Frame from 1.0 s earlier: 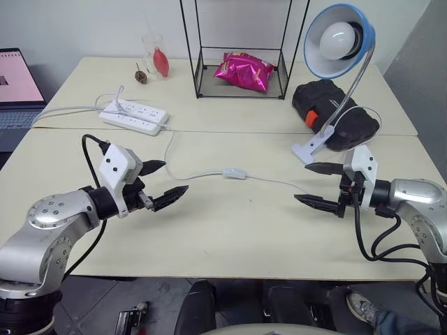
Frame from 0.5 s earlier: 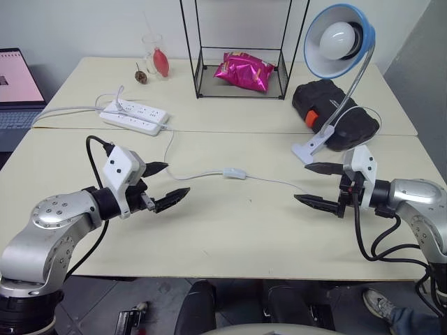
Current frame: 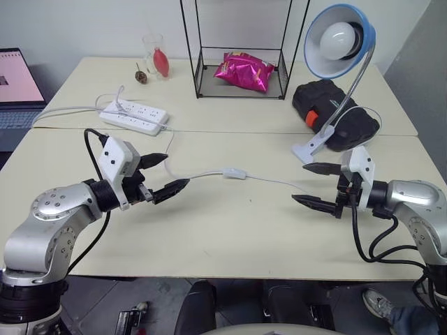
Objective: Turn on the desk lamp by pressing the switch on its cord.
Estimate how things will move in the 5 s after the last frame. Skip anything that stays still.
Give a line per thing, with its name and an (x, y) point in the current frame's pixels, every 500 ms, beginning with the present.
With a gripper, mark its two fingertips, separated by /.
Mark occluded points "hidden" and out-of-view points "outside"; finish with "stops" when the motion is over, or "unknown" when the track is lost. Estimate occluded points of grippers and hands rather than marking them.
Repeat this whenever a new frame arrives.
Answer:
white inline cord switch: (235, 174) (235, 174) (235, 174) (235, 174) (237, 171) (243, 168) (248, 167) (250, 166) stops
left gripper: (168, 156)/(190, 179) (199, 154)/(214, 176) (223, 158)/(233, 178) (228, 165)/(235, 181) (231, 167)/(236, 177) (236, 164)/(242, 175) (241, 164)/(248, 176) (243, 163)/(249, 174) stops
right gripper: (302, 167)/(291, 195) (295, 172)/(280, 197) (282, 182)/(264, 205) (286, 182)/(268, 206) (287, 184)/(269, 207) (274, 184)/(261, 199) (248, 174)/(248, 177) (244, 159)/(246, 168) (243, 164)/(246, 169) (244, 164)/(246, 169) (246, 160)/(248, 168)

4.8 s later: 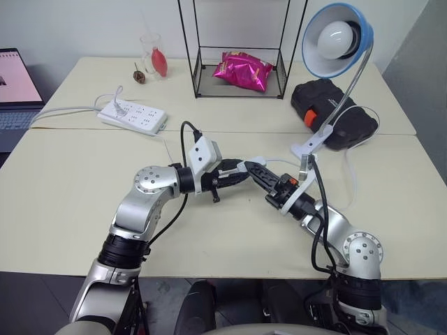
left gripper: (245, 162)/(251, 174) (245, 162)/(251, 174) (245, 162)/(251, 174) (245, 162)/(251, 174) (245, 162)/(251, 174) (245, 162)/(251, 174) (245, 161)/(251, 172) (242, 158)/(250, 170) (239, 160)/(249, 177) (237, 162)/(249, 184) (227, 156)/(242, 180)
right gripper: (244, 162)/(247, 168) (248, 158)/(250, 167) (248, 159)/(250, 167) (247, 160)/(250, 167) (244, 161)/(247, 167) (243, 162)/(246, 168) (246, 166)/(247, 170) (254, 177)/(254, 179) (264, 175)/(257, 188) (274, 173)/(261, 196) (280, 170)/(264, 196)

